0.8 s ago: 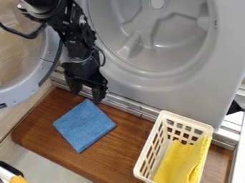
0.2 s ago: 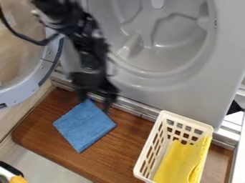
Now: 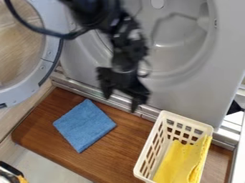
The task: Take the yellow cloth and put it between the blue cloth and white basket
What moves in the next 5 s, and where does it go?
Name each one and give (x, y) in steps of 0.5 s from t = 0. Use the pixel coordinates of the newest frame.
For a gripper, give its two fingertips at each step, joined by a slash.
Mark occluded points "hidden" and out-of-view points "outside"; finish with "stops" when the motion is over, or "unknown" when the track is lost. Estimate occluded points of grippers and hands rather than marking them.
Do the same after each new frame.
yellow cloth: (184, 163) (184, 163) (182, 163) (180, 164) (179, 164) (174, 163) (170, 163) (170, 165) (181, 157) (182, 123) (145, 104)
white plastic basket: (175, 152) (175, 152) (175, 152) (175, 152) (175, 152) (174, 152) (170, 150) (172, 151) stops
black robot gripper: (106, 98)/(133, 112) (151, 124)/(181, 142) (175, 141)/(205, 160) (168, 144)/(196, 162) (167, 147)/(194, 163) (158, 150)/(185, 163) (155, 149)/(178, 159) (164, 153)/(173, 157) (182, 138)/(189, 141) (173, 105)/(180, 108) (137, 85)/(143, 87)

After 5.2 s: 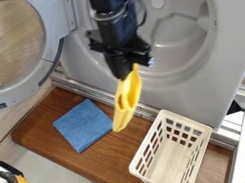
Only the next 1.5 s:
yellow cloth: (127, 98) (110, 116) (112, 137) (123, 138)
black robot gripper: (119, 78)/(124, 80) (103, 97)/(108, 99) (106, 120)/(111, 122) (115, 118)/(130, 125)

